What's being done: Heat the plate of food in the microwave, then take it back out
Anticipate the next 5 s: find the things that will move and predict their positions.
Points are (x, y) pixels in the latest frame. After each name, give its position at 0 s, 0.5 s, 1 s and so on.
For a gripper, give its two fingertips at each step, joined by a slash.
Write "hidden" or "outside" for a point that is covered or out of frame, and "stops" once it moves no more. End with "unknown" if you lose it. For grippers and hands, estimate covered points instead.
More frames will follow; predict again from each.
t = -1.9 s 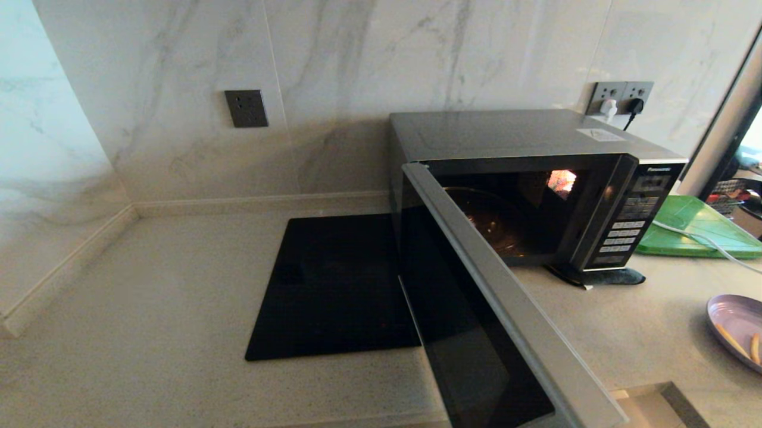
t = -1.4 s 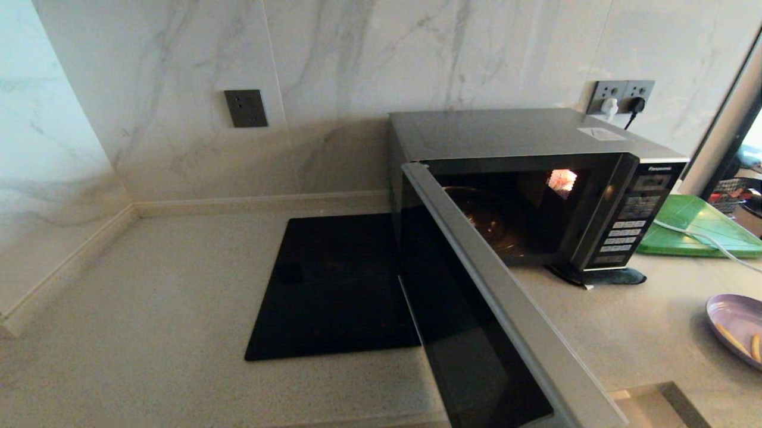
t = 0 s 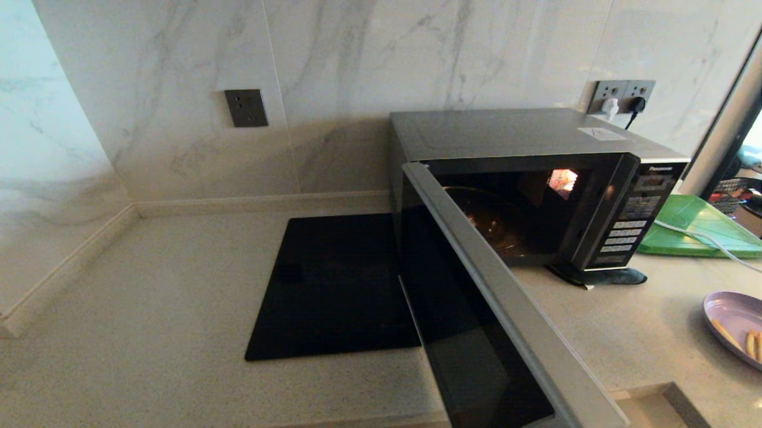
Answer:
purple plate of fries: (756, 334) (756, 334) (756, 334) (754, 332) (751, 330) (752, 327) (743, 334) (741, 334) (741, 333) stops

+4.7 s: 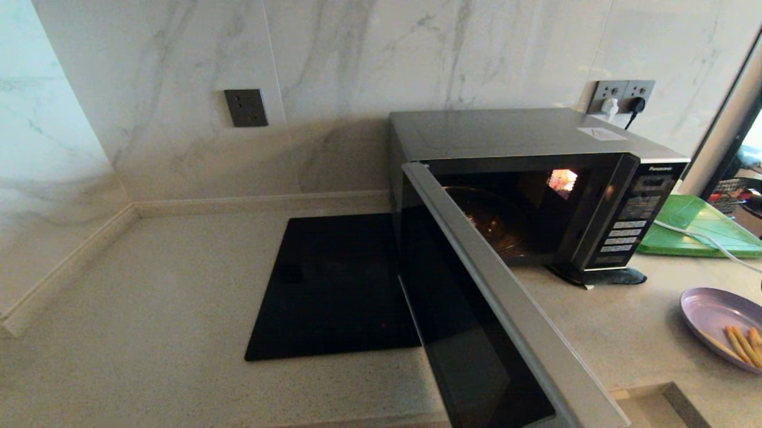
purple plate of fries: (741, 333) (743, 323) (747, 321) (745, 321) (745, 320) (745, 319) (746, 315) (746, 312) (742, 302) (733, 298) (696, 296)

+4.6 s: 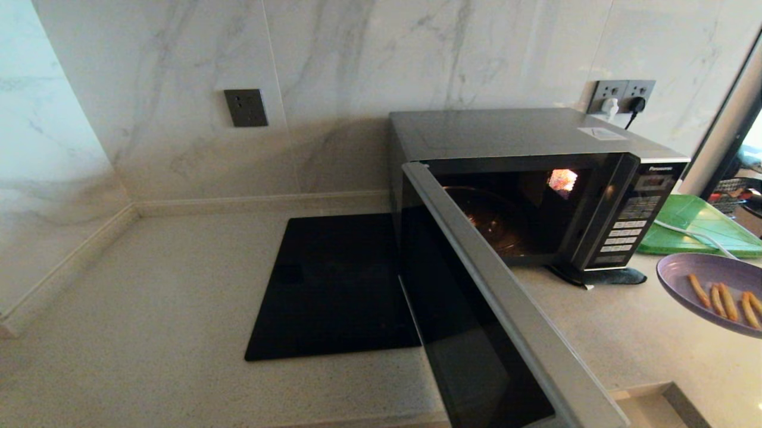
purple plate of fries: (731, 297) (687, 295) (644, 293) (602, 279) (558, 254) (522, 240) (499, 234) (487, 232) stops
robot's right gripper: outside outside (732, 323)/(734, 325) (682, 309)/(684, 311) (624, 272)/(625, 273) (576, 257)/(577, 258) (547, 248)/(548, 249) (531, 246)/(532, 247) (529, 248)/(530, 249) (527, 249)/(528, 249) (518, 238)/(540, 256)

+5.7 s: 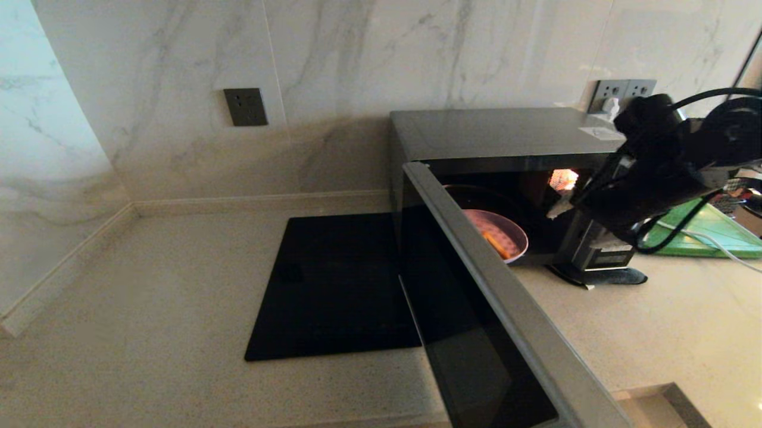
microwave door with dark glass: (483, 326) (483, 326) (483, 326) (483, 326) (483, 326) (483, 326) (483, 326) (483, 326) (483, 326) (489, 326) (499, 325)
robot's right gripper: (554, 218)/(594, 246) (632, 231)/(698, 262) (727, 254)/outside outside outside outside (717, 203)/(716, 204) (683, 351)/(681, 351) (580, 392)/(580, 391) (511, 360)/(513, 359) (499, 324)/(501, 323)

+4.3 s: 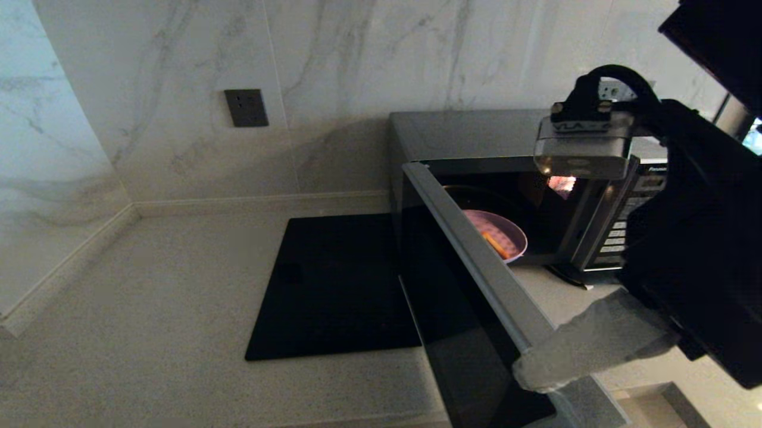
microwave door with dark glass: (483, 326) (494, 325) (505, 325) (517, 324) (542, 308) (553, 284) (549, 267) (542, 251) (533, 236) (525, 226) (522, 223)
robot's right gripper: (534, 379)/(535, 378) (497, 325)/(499, 324) (507, 319)/(509, 318) (536, 316)/(538, 316) (591, 297)/(593, 297) (656, 284)/(658, 284) (658, 256)/(660, 256) (636, 230)/(638, 231) (612, 203)/(613, 203) (599, 194)/(601, 194) (596, 184)/(597, 184)

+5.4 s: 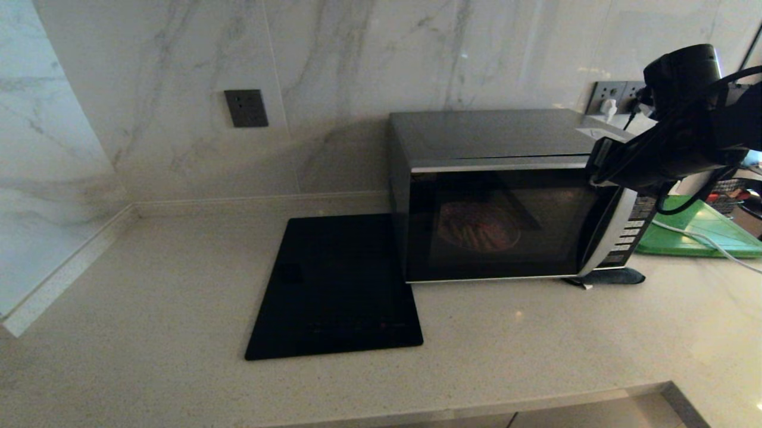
robot's right gripper: (595, 182)/(596, 182) (592, 179)/(593, 180) (611, 182)/(613, 182) (699, 194)/(701, 195) outside (739, 223)/(740, 224) (699, 230)/(699, 232) (661, 244)/(661, 245) (640, 248)/(640, 250) (623, 268)/(623, 269) (632, 269)/(633, 270)

